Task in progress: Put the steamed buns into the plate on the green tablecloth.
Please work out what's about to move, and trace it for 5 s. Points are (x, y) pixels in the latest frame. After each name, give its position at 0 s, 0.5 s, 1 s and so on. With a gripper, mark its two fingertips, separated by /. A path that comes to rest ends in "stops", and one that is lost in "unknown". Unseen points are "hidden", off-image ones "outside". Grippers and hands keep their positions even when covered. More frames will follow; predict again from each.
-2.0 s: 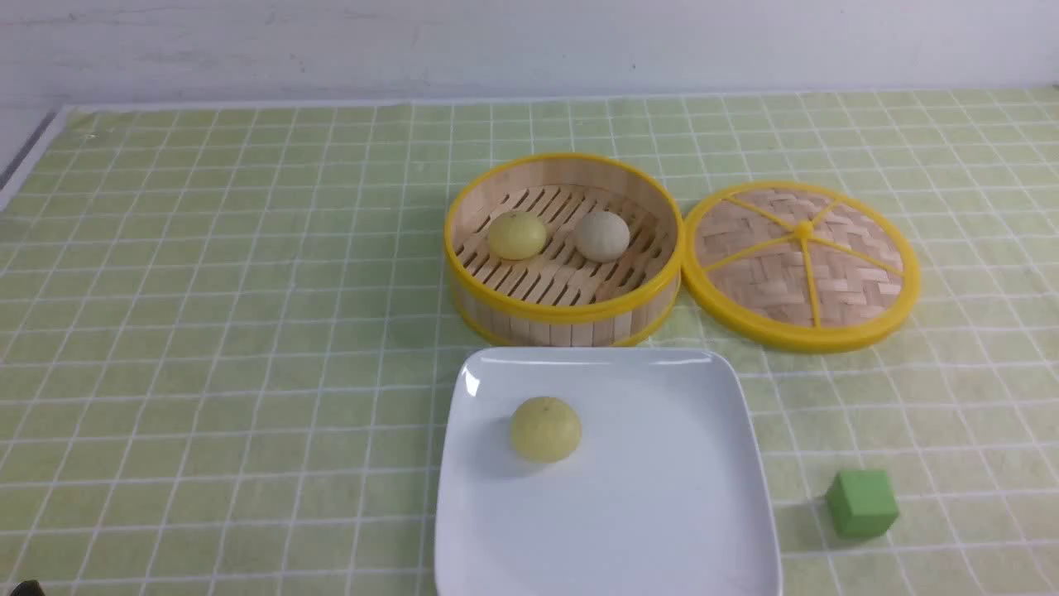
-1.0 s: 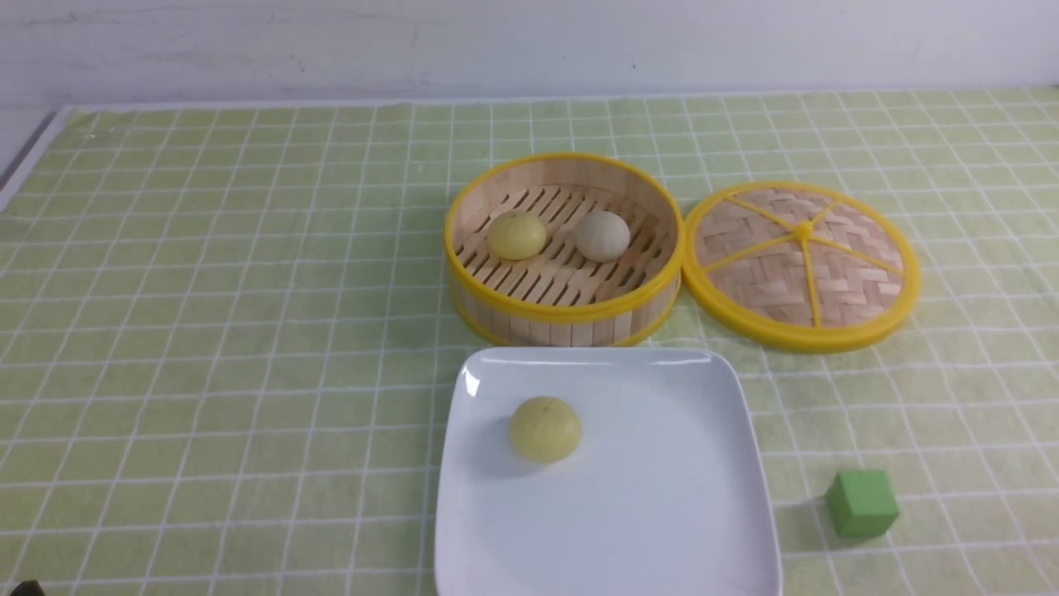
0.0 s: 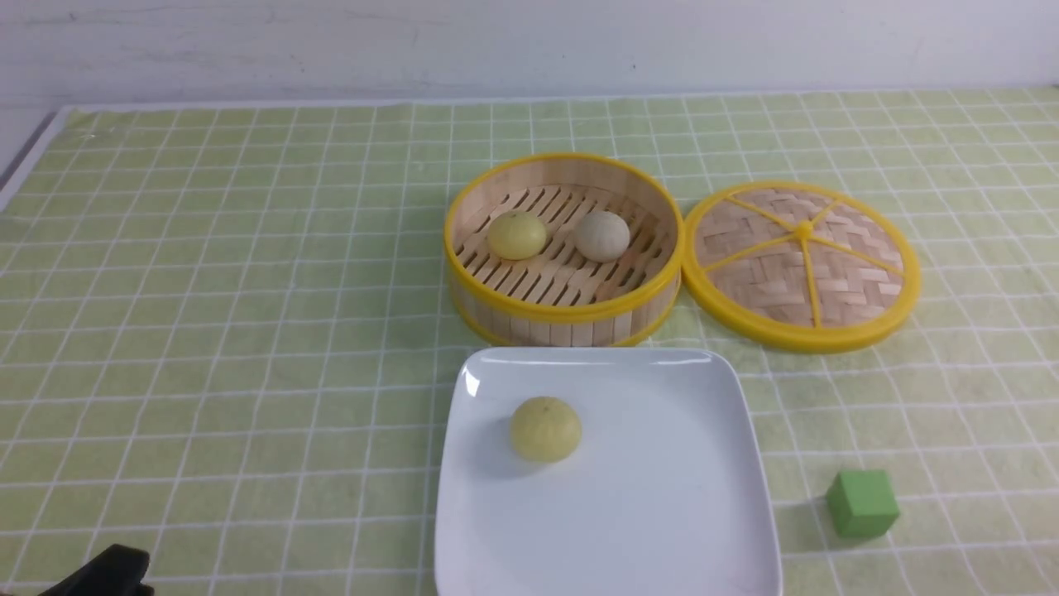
white steamed bun: (602, 235) (602, 235) (602, 235) (602, 235) (602, 235) (601, 240) (650, 252) (664, 424) (666, 444) stops
robot's left gripper: (131, 591)/(127, 560) (44, 490)/(47, 479) outside (184, 588)/(190, 586) outside/(187, 587) (149, 585)/(189, 566) (146, 566)/(187, 547) (145, 555)/(185, 536) (221, 406)/(222, 406) (459, 255)/(470, 252) (488, 199)/(532, 200)
robot's right gripper: outside outside (1037, 555)/(1040, 556) (714, 398)/(717, 399) (620, 220)/(638, 215) (596, 245)/(621, 240) (675, 240)/(678, 239) (652, 420)/(691, 408) (992, 359)/(992, 359) (1023, 485)/(1024, 485) (1015, 475)/(1017, 475)

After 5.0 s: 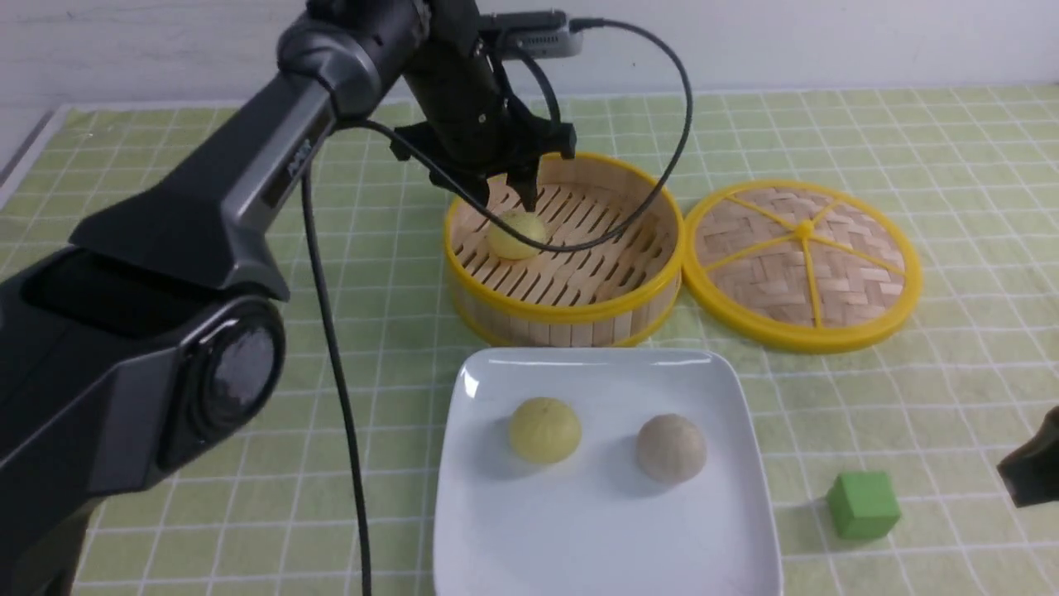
yellow steamed bun: (516, 235) (518, 228) (485, 220) (487, 450) (493, 540) stops
robot's left gripper: (488, 199)/(532, 200) (518, 210)/(520, 210) (472, 189)/(475, 189) (491, 513)/(520, 515) (485, 470)/(551, 475) (496, 473)/(536, 476) (486, 466)/(514, 471) (448, 390)/(483, 397) (182, 418)/(213, 429) (196, 498)/(196, 498) (192, 465)/(193, 465)
robot's right gripper: (1015, 475)/(1017, 475) (1005, 470)/(1008, 469) (1009, 483)/(1014, 482) outside outside outside outside outside stops

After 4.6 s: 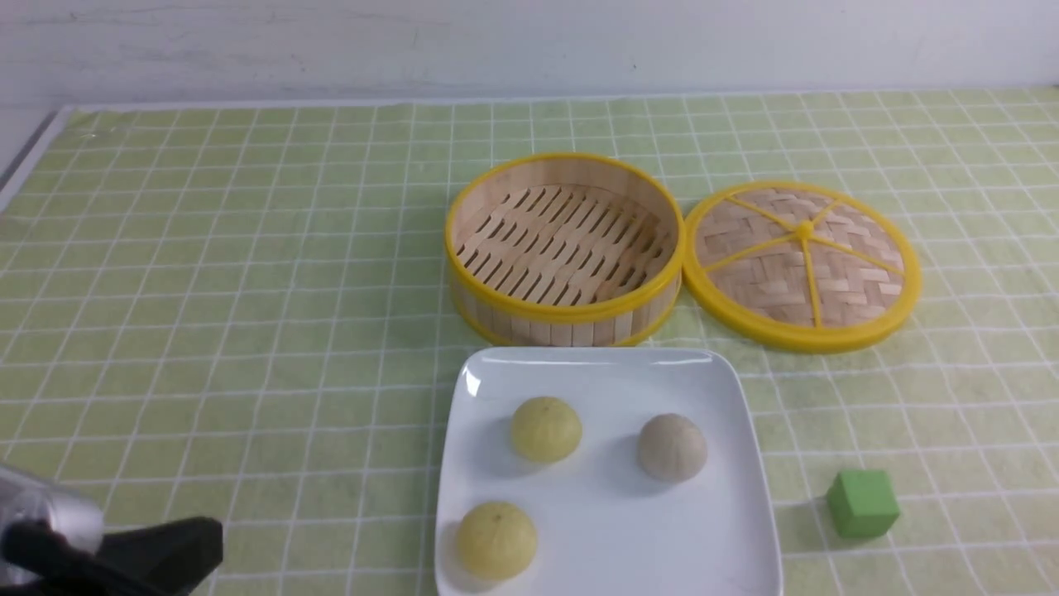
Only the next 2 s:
robot's left gripper: (206, 533)/(206, 533) (141, 453)/(141, 453) (2, 584)/(6, 583) outside outside

